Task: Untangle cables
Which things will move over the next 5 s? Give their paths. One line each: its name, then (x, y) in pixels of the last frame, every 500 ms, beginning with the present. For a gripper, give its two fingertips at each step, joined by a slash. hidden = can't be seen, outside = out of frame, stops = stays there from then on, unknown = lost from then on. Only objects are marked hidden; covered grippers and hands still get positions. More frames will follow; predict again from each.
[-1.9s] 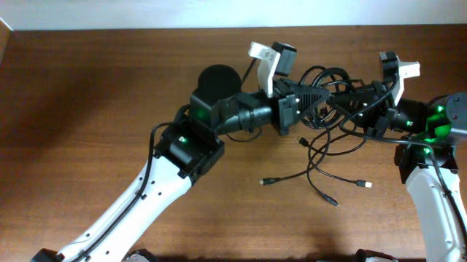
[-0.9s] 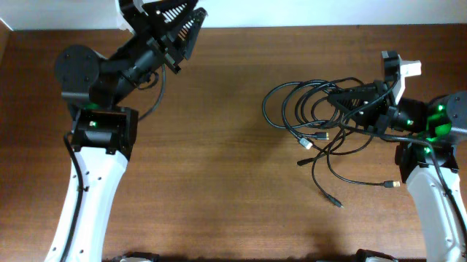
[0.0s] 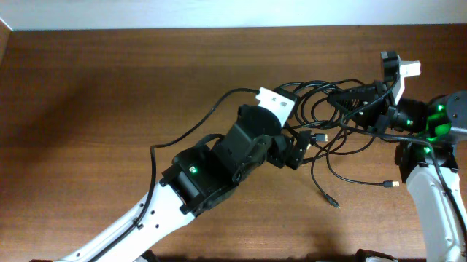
long black cable: (315, 120) (320, 120) (320, 118) (317, 120) (317, 120) (318, 120) (320, 120) (319, 116) (309, 116) (307, 129) (310, 138)
robot's left gripper: (270, 113)/(310, 134) (280, 122)/(282, 123) (241, 84)/(243, 85) (254, 72)/(274, 112) (282, 105)/(305, 153) (295, 120)/(306, 151) (305, 126)/(306, 130) (290, 108)/(290, 108) (233, 82)/(244, 83) (197, 94)/(244, 112) (211, 156)/(230, 198)

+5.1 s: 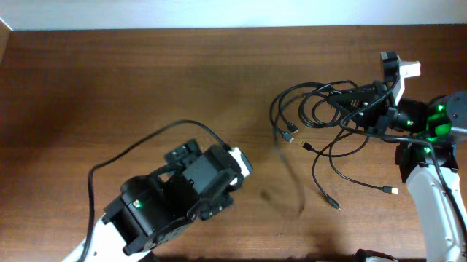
thin black cable: (332, 130) (332, 130) (336, 130) (339, 128) (339, 127) (318, 119) (306, 98) (311, 92) (318, 99) (325, 106) (313, 126)
long black cable: (311, 140) (311, 137) (315, 135) (318, 135) (320, 135) (301, 133) (292, 119) (298, 112) (304, 115) (311, 117) (309, 145)
coiled black USB cable: (318, 114) (318, 114) (323, 112) (325, 111) (328, 113) (313, 114) (302, 100) (306, 91) (312, 95) (318, 100) (318, 125)
robot's left gripper: (197, 152)/(220, 191) (278, 126)/(305, 172) (301, 116)/(335, 144) (300, 112)/(334, 135) (320, 111)/(328, 116) (311, 117)/(311, 117) (303, 105)/(303, 105) (315, 92)/(315, 92) (315, 100)/(338, 99) (256, 96)/(276, 99) (206, 111)/(236, 114)
robot's right gripper: (329, 97)/(329, 97) (329, 97)/(329, 97) (332, 96)/(332, 96) (334, 94)/(334, 93) (334, 94)/(334, 94) (339, 100)/(337, 85) (344, 103)/(342, 88) (340, 102)/(338, 88) (338, 94)/(338, 94) (336, 74)/(336, 74) (314, 106)/(315, 106)

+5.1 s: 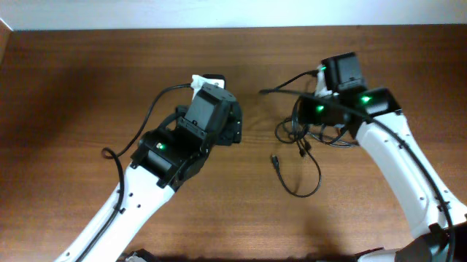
thin black cable: (310, 131) (305, 139) (303, 142) stops
long black cable: (308, 151) (303, 160) (301, 164) stops
coiled black USB cable: (318, 131) (314, 137) stops
robot's left gripper: (198, 113)/(234, 115) (164, 118)/(207, 116) (151, 122)/(192, 116) stops
robot's right gripper: (304, 112)/(304, 112) (279, 118)/(310, 118) (290, 138)/(300, 136) (300, 133)/(309, 130) (293, 151)/(308, 145) (306, 149)/(313, 146) (307, 144)/(310, 142) (309, 157)/(311, 156) (317, 121)/(319, 120) (304, 161)/(314, 158) (304, 164)/(313, 162)

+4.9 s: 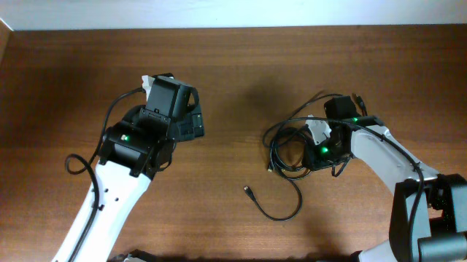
thin black cable: (303, 142) (303, 142) (302, 142) (311, 115) (318, 60) (364, 53) (424, 67) (457, 98) stops
robot's right gripper: (304, 164)/(313, 162) (317, 158)/(326, 157) (304, 165)/(310, 164) (309, 158)/(309, 158) (356, 16)/(356, 16) outside outside outside (403, 52)/(424, 70) (269, 143)/(293, 144) (265, 150)/(269, 150)

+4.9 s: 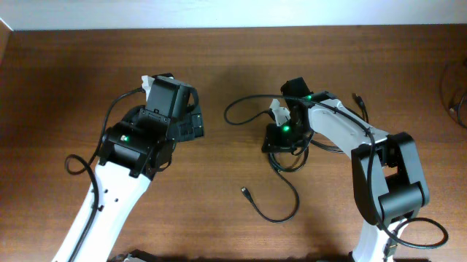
long black cable: (301, 165) (281, 149) (329, 52) (403, 60) (452, 142) hidden hidden (452, 162) stops
coiled black USB cable: (312, 140) (309, 138) (298, 113) (299, 110) (299, 110) (299, 110) (299, 110) (299, 110) (299, 110) (304, 109) (379, 119)
robot's right gripper: (263, 150)/(270, 150) (269, 99)/(269, 99) outside outside outside outside outside (381, 55)/(409, 60) (280, 106)/(301, 89) (285, 110)/(290, 105) (403, 104)/(406, 104)

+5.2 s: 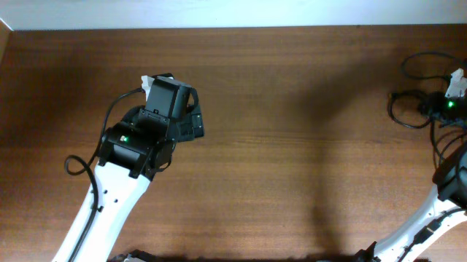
robot's left gripper: (150, 122)/(192, 116) (150, 122)/(192, 116) (150, 122)/(192, 116) (143, 129)/(186, 123) (143, 142)/(185, 151) (146, 157)/(184, 164) stops
robot's right gripper: (421, 107)/(434, 112) (341, 64)/(381, 60) (336, 65)/(376, 60) (336, 65)/(376, 60) (336, 65)/(376, 61) (336, 66)/(376, 61) (336, 66)/(376, 61) (337, 72)/(377, 65) (329, 135)/(369, 124) (335, 160)/(375, 154) (338, 158)/(377, 156)

